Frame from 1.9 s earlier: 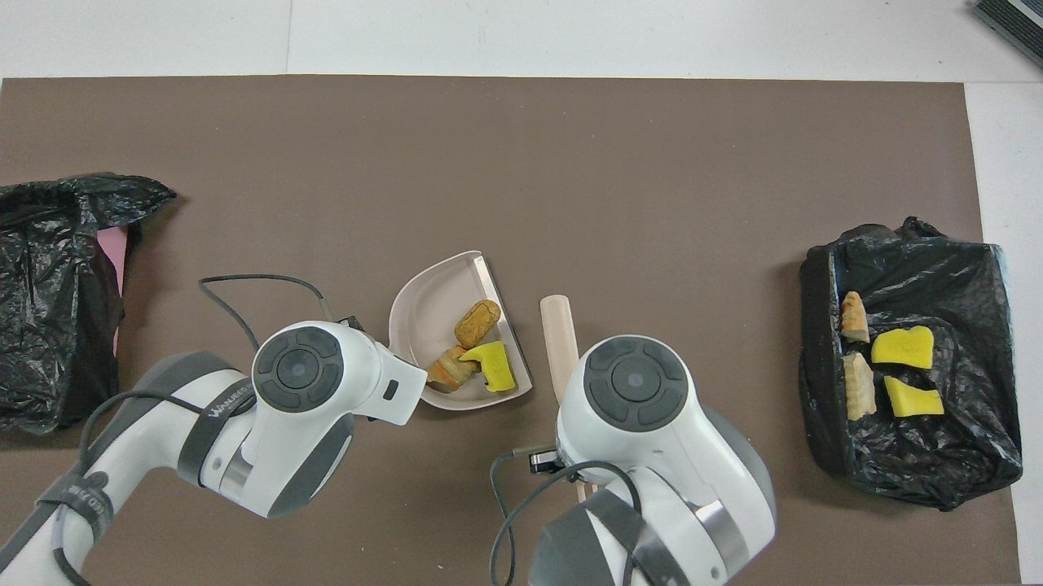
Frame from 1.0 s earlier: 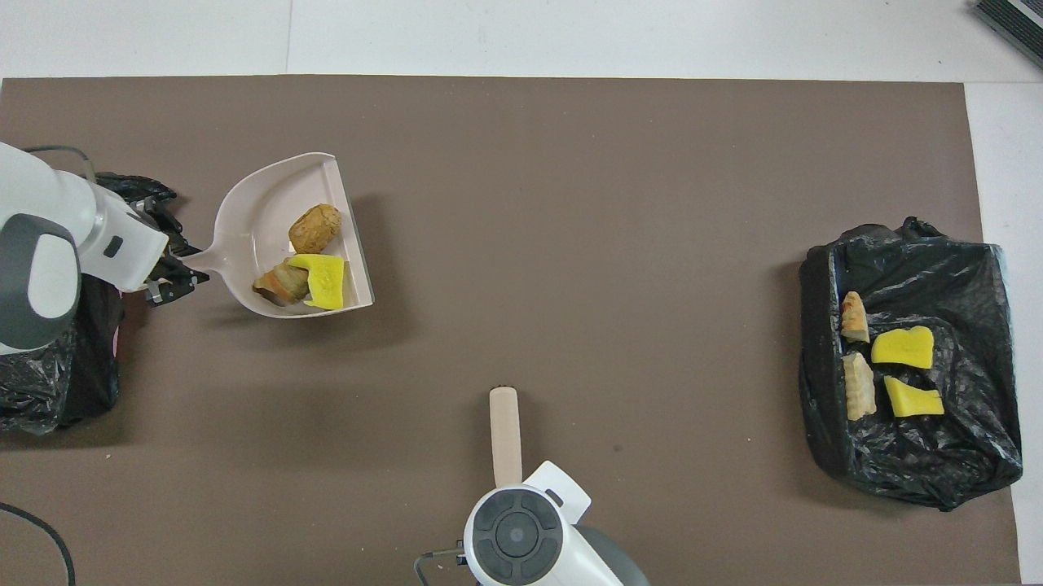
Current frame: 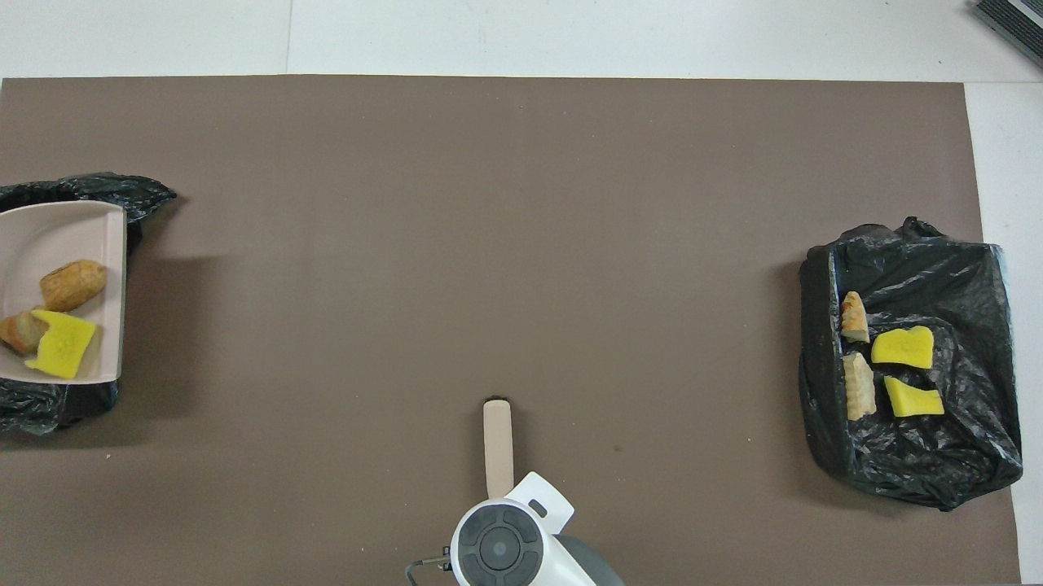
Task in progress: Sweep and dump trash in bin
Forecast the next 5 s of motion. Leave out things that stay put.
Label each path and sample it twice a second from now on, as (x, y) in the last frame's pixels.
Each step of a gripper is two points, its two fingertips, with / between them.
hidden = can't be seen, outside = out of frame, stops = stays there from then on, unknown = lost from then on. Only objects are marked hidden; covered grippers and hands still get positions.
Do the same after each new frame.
beige dustpan: (42, 293) (9, 318) (3, 293) hidden hidden hidden hidden hidden (83, 287) (193, 296) (300, 288)
brown bread nugget: (72, 285) (4, 304) (14, 282) (36, 278) (41, 278) (41, 278) (41, 278) hidden hidden hidden hidden
striped pastry piece: (21, 332) hidden hidden (4, 298) (7, 278) (7, 278) (7, 277) hidden hidden hidden hidden
yellow sponge piece: (60, 343) (2, 360) hidden (13, 334) (5, 326) (5, 326) (5, 326) hidden hidden hidden hidden
robot's left gripper: outside outside outside outside outside outside outside outside outside (160, 359)/(140, 344) (331, 340)/(311, 331)
robot's right gripper: (522, 553)/(486, 556) (569, 506)/(507, 500) (755, 378)/(673, 368) (871, 313)/(771, 306) (918, 270)/(815, 274) (927, 286)/(829, 284) (925, 290)/(827, 288) (925, 285)/(827, 282) (948, 283)/(849, 278) (980, 286)/(878, 283) (1023, 293)/(917, 286)

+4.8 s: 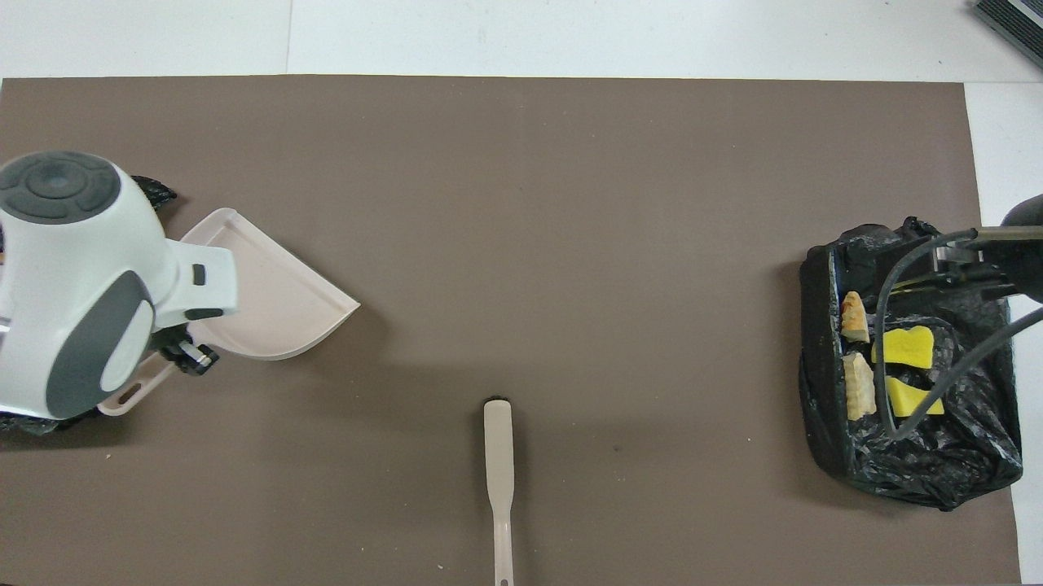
beige dustpan: (249, 300) (395, 265) (453, 264) (496, 270) stops
robot's left gripper: (283, 353)/(263, 342) (398, 324)/(377, 317) (488, 332)/(468, 329) (506, 317)/(459, 315) (424, 258)/(362, 267) (308, 226)/(245, 228) (193, 216)/(122, 221) (128, 250)/(42, 254) (101, 266)/(9, 270) (82, 285)/outside (81, 287)/outside

